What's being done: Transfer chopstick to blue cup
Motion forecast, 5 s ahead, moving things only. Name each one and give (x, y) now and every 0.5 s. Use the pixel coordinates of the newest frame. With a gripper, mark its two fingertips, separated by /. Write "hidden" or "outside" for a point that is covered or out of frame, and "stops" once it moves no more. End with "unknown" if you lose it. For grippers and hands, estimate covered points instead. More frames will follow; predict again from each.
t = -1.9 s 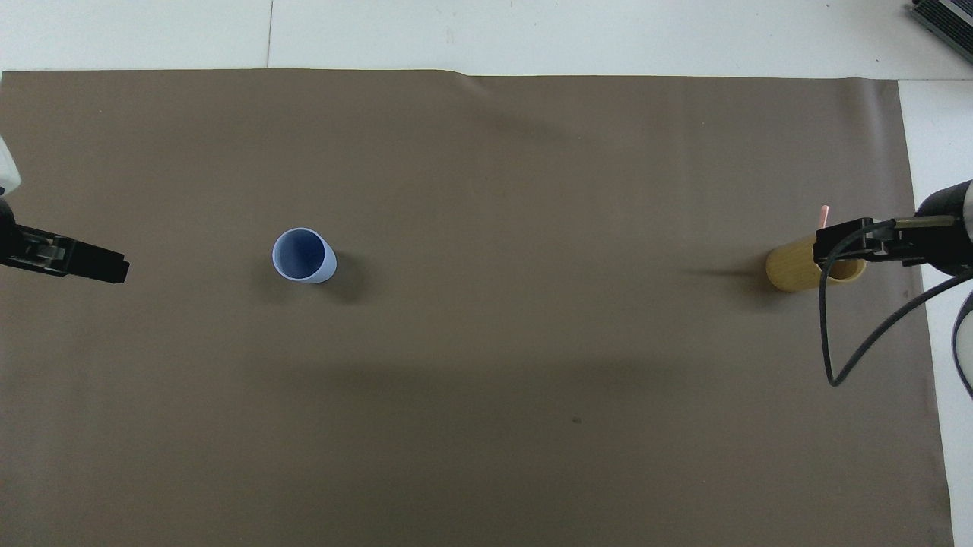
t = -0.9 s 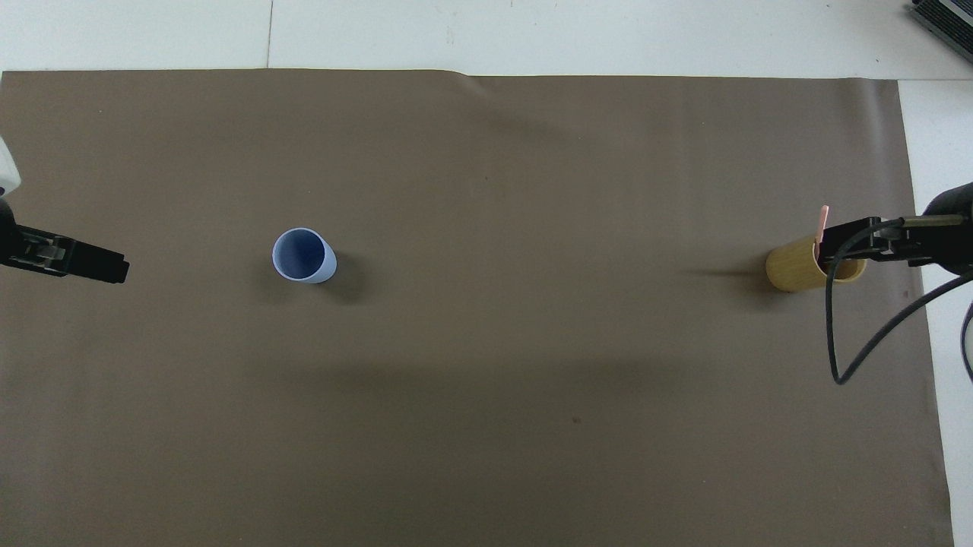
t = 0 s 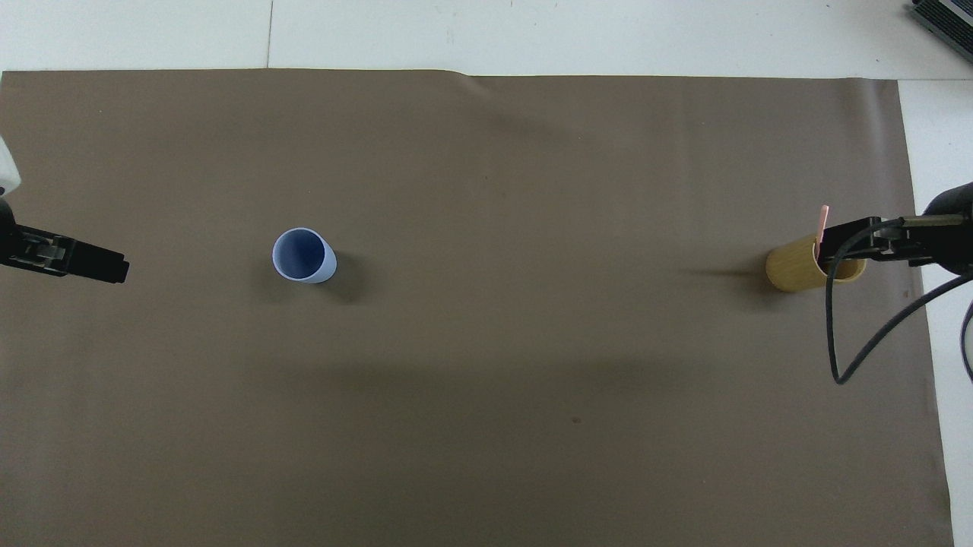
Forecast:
robot's right gripper: (910, 256)/(827, 253) (912, 254)/(828, 252) (912, 227)/(828, 229) (914, 218)/(831, 222) (897, 213)/(818, 217) (865, 197)/(799, 203) (841, 199)/(801, 204) (834, 201)/(802, 206) (818, 204)/(817, 204) (827, 201)/(808, 204) (826, 211)/(806, 213)

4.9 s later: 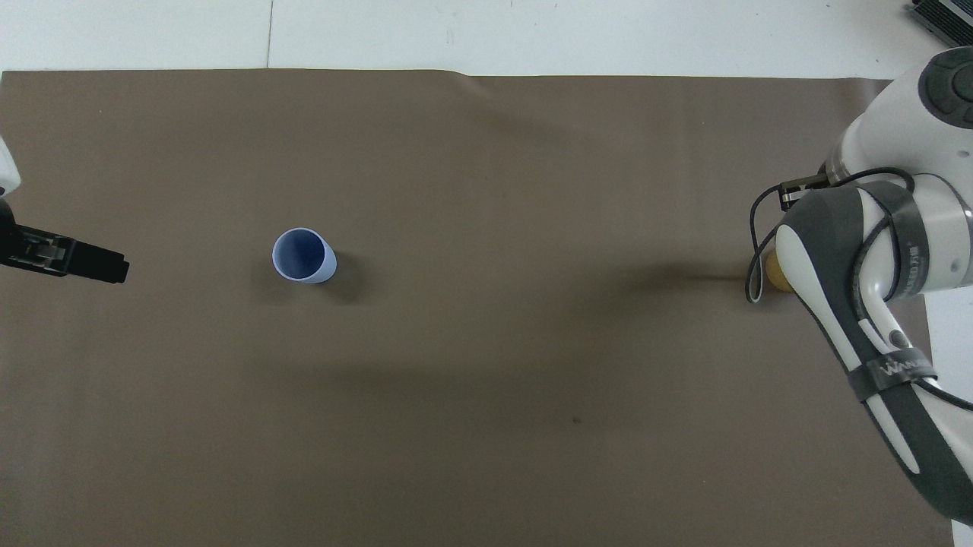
blue cup: (304, 257) (304, 257) (304, 257) (304, 257) (305, 257) (311, 260) (342, 251) (436, 260) (483, 275) (499, 266) (500, 263)
pink chopstick: hidden hidden hidden hidden hidden (841, 251) (859, 244) (865, 236) (854, 231) (813, 232) (749, 241)
yellow cylindrical holder: (815, 263) (815, 263) (812, 273) (807, 284) stops
robot's left gripper: (116, 270)/(29, 253) (146, 266)/(63, 248) (230, 249)/(157, 238) (281, 251)/(218, 244) (303, 256)/(246, 250) (295, 265)/(283, 264) (319, 245)/(316, 245) (423, 258)/(419, 257) (464, 274)/(461, 274) (480, 269)/(473, 268) (498, 259)/(447, 254)
robot's right gripper: (826, 207)/(807, 210) (828, 214)/(809, 217) (827, 217)/(811, 220) (825, 218)/(818, 219) (843, 212)/(836, 213) (886, 205)/(877, 206) (926, 203)/(918, 203) (933, 205)/(924, 204) (922, 198)/(914, 197) (874, 198)/(866, 198) (802, 205)/(794, 205)

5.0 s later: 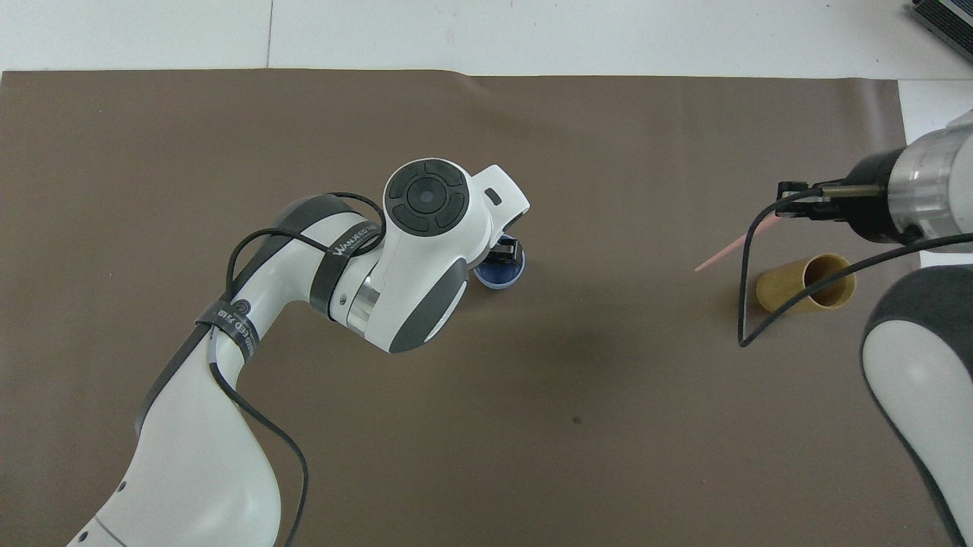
pink chopstick: (742, 242) (652, 262) (570, 267) (539, 252) (535, 252) (547, 257) (531, 227) (524, 235) (513, 243) (514, 238) (521, 240)
robot's left gripper: (498, 257)/(442, 252) (425, 223)/(360, 221) (269, 215)/(198, 208) (166, 235)/(84, 221) (130, 264)/(38, 249) (141, 265)/(52, 251) (127, 263)/(37, 251) (125, 264)/(35, 252) (126, 270)/(36, 254) (116, 273)/(27, 258) (117, 275)/(28, 259)
robot's right gripper: (793, 207)/(785, 207) (695, 233)/(687, 231) (613, 239)/(605, 237) (571, 223)/(564, 221) (569, 222)/(562, 219) (582, 226)/(574, 224) (568, 199)/(561, 196) (556, 212)/(549, 210) (548, 228)/(537, 227) (579, 234)/(534, 228) (736, 256)/(663, 239)

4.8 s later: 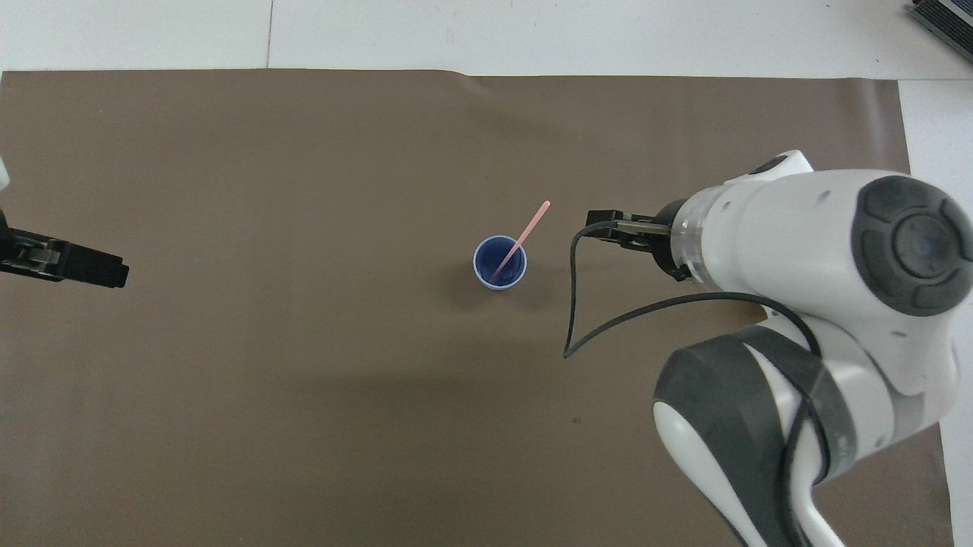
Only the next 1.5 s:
robot's right gripper: (672, 245)/(603, 230) (853, 257)/(774, 243) (943, 258)/(855, 246) (931, 268)/(843, 258)

